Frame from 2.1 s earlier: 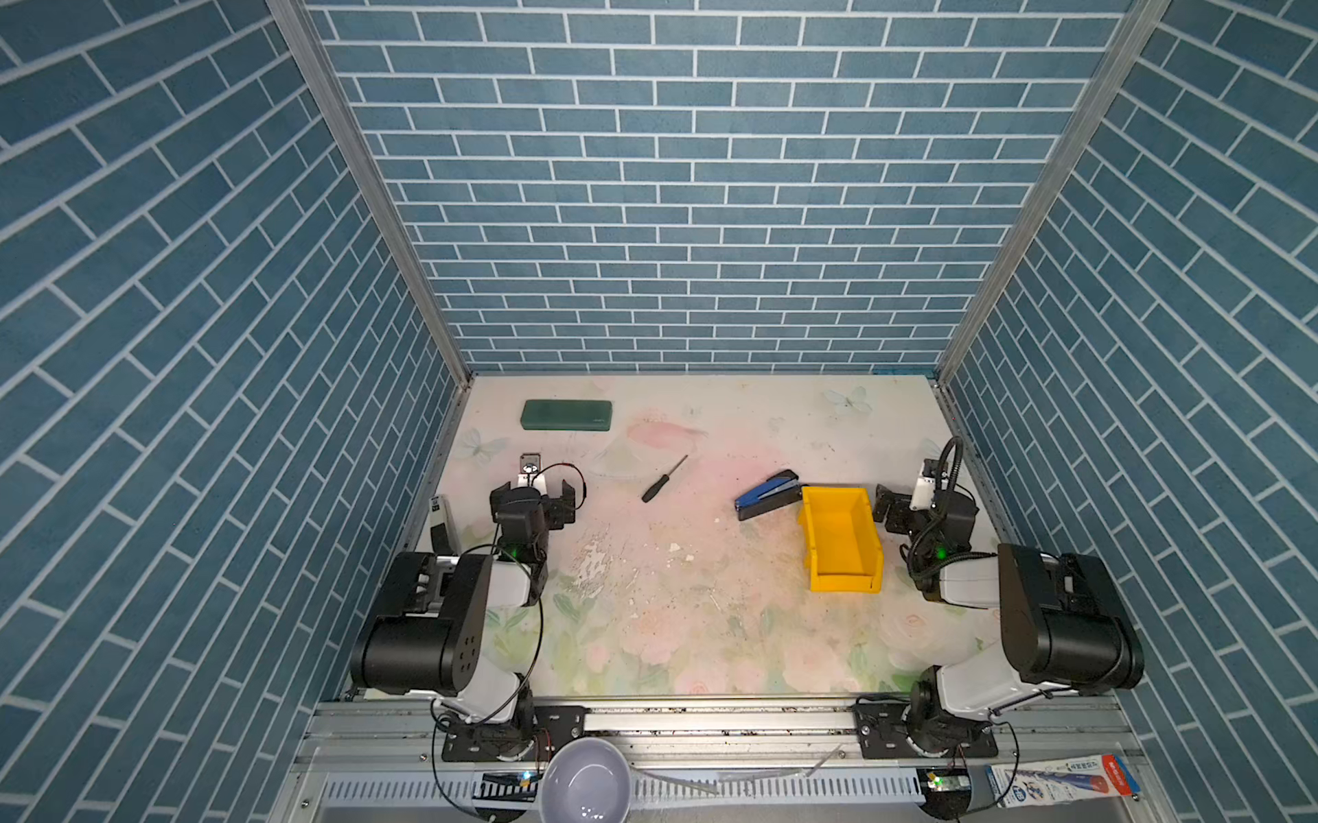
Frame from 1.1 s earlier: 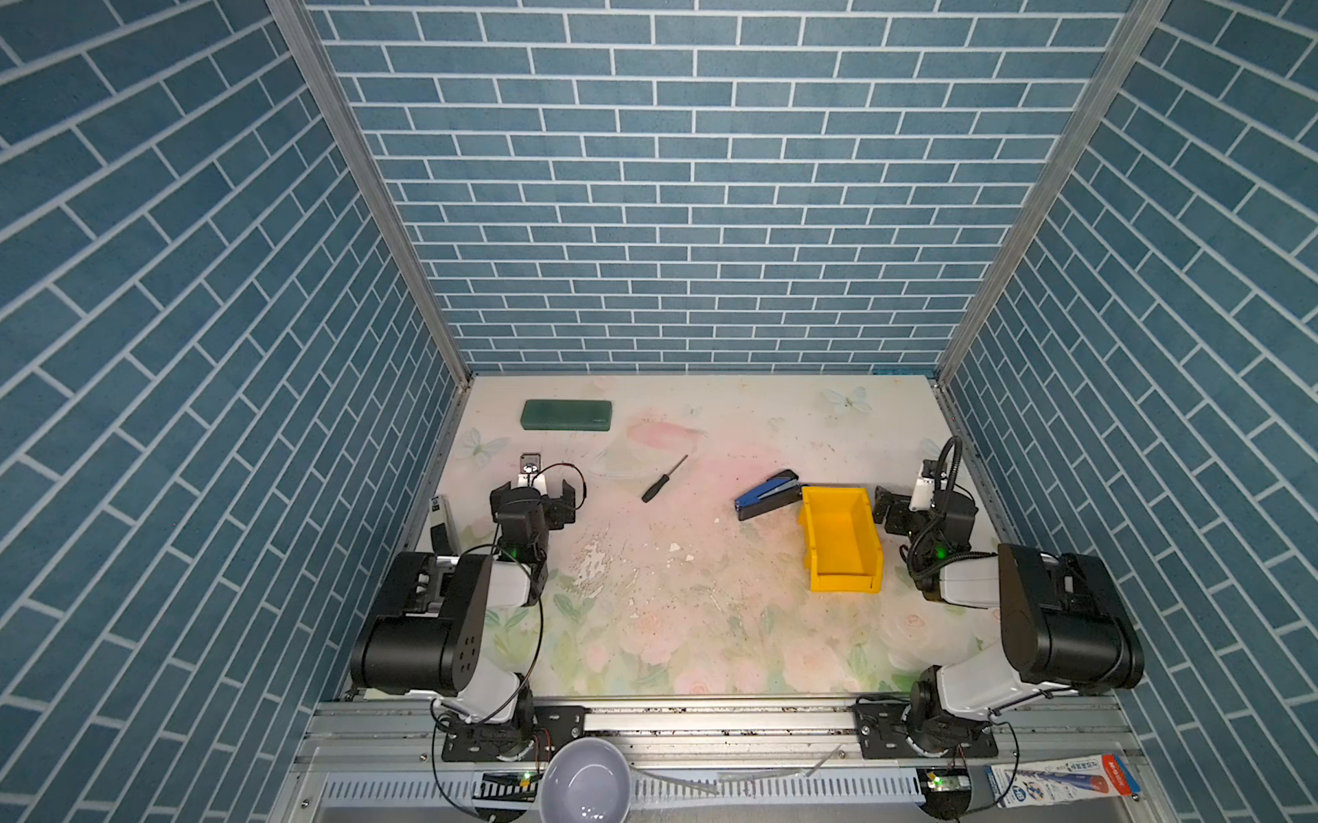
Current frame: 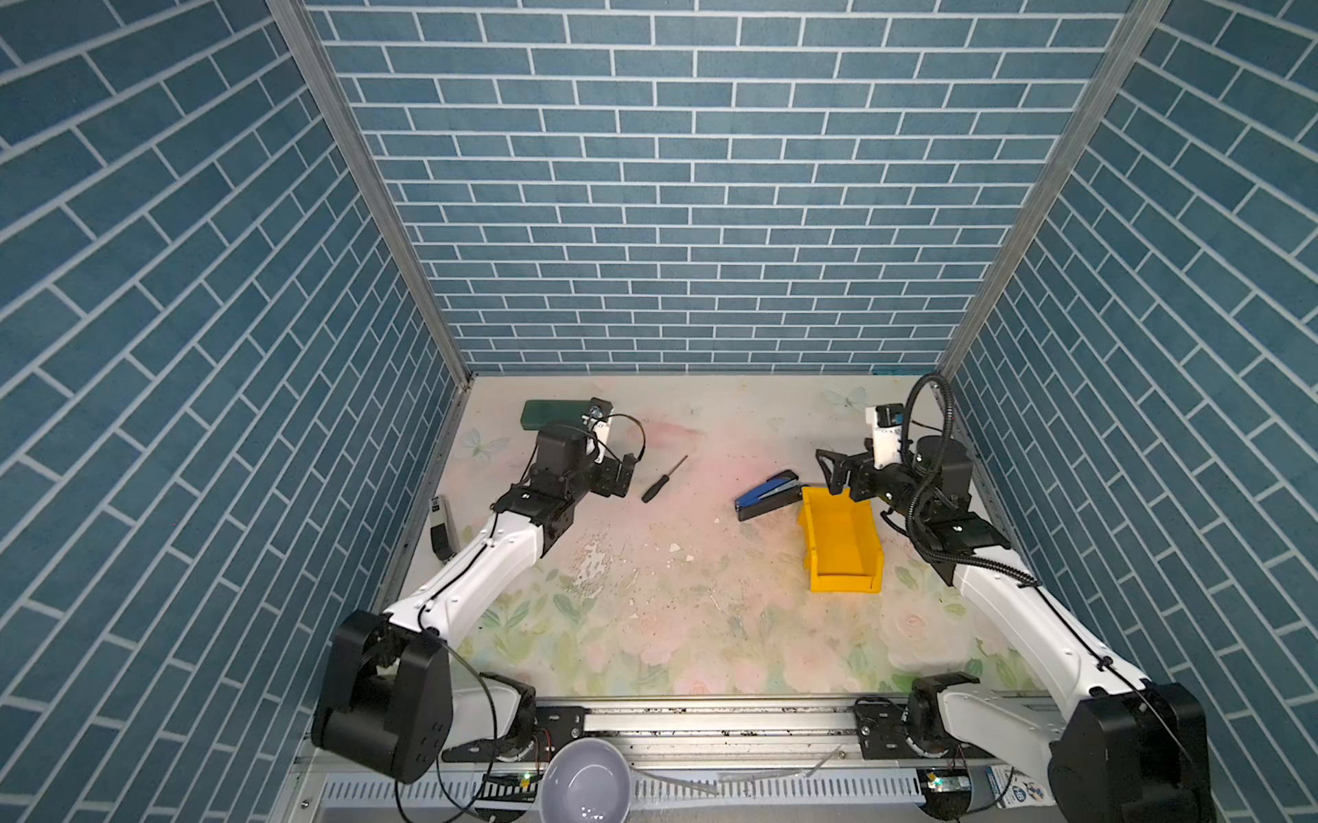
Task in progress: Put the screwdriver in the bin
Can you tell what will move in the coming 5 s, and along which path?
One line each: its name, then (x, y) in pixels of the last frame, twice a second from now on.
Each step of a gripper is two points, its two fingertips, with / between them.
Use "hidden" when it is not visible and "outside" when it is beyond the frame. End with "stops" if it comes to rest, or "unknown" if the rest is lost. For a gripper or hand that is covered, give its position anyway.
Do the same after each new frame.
black-handled screwdriver: (663, 479) (663, 479) hidden (663, 479) (665, 477) hidden (675, 426) (696, 421) (721, 424) (740, 439) (754, 453)
robot's left gripper: (584, 440)/(633, 457) (638, 463)/(676, 491) (637, 489)/(667, 512) (642, 492)/(661, 505) (648, 495)/(655, 499) (649, 483)/(656, 486) (663, 455)/(671, 458) (689, 450)/(696, 454) (721, 451)/(725, 456) (726, 460)/(730, 466) (711, 443)/(736, 475)
robot's right gripper: (815, 450)/(858, 440) (752, 483)/(788, 463) (745, 490)/(779, 469) (742, 494)/(775, 474) (740, 496)/(772, 477) (738, 488)/(769, 472) (740, 475)/(770, 459) (739, 462)/(770, 450) (737, 416)/(755, 407) (737, 410)/(737, 410) (748, 422)/(749, 422)

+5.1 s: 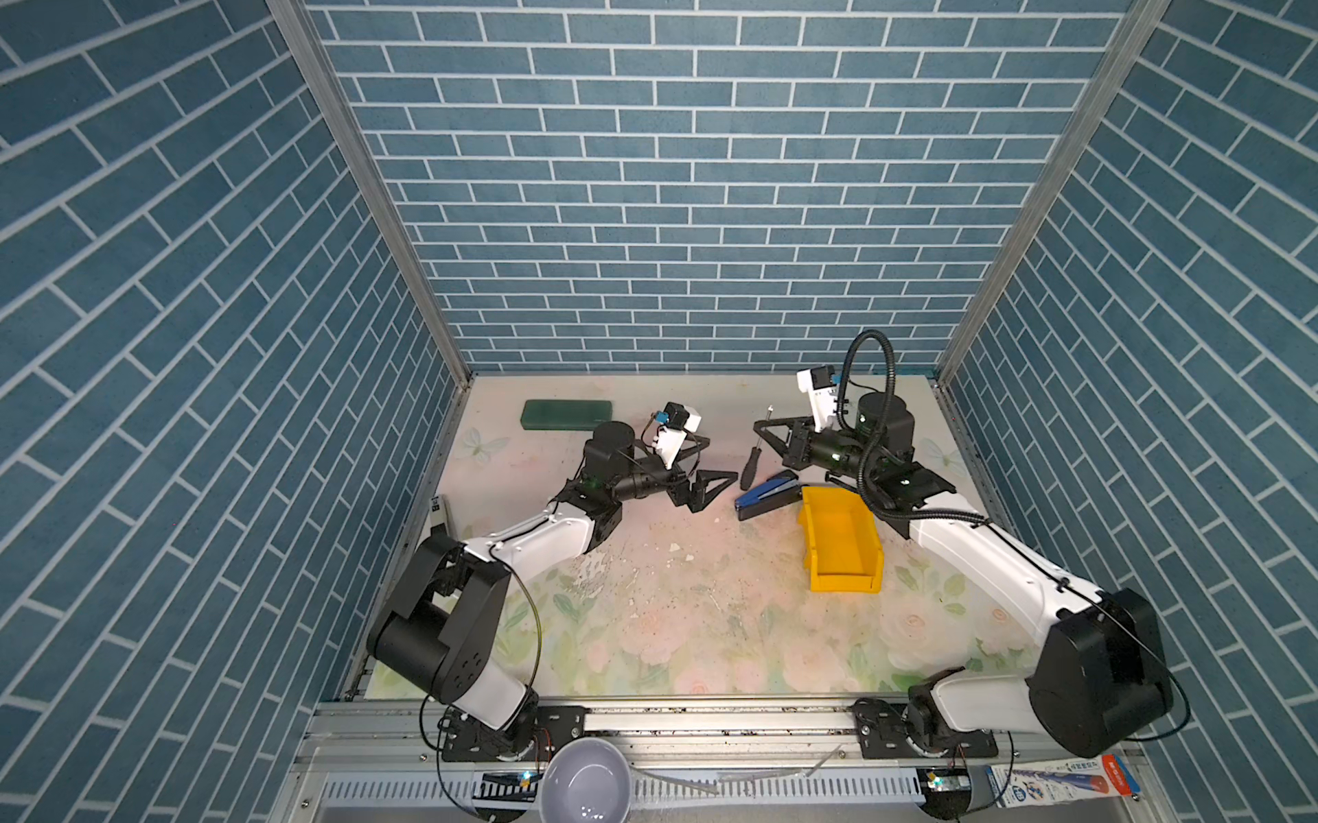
black-handled screwdriver: (756, 455) (815, 492) (836, 545) stops
robot's left gripper: (711, 443)/(737, 476) (737, 479)/(763, 524) (751, 493)/(774, 541) (751, 495)/(774, 543) (751, 498)/(774, 544) (700, 469)/(733, 508) (569, 454)/(619, 470) (532, 482)/(583, 490) (511, 484)/(563, 484) (511, 484)/(563, 483) unknown
robot's right gripper: (757, 424)/(758, 424) (826, 455)/(827, 455) (841, 508)/(842, 509) (840, 515)/(841, 516) (842, 500)/(866, 515) (861, 470)/(904, 482) (876, 473)/(921, 480) (886, 480)/(932, 487) stops

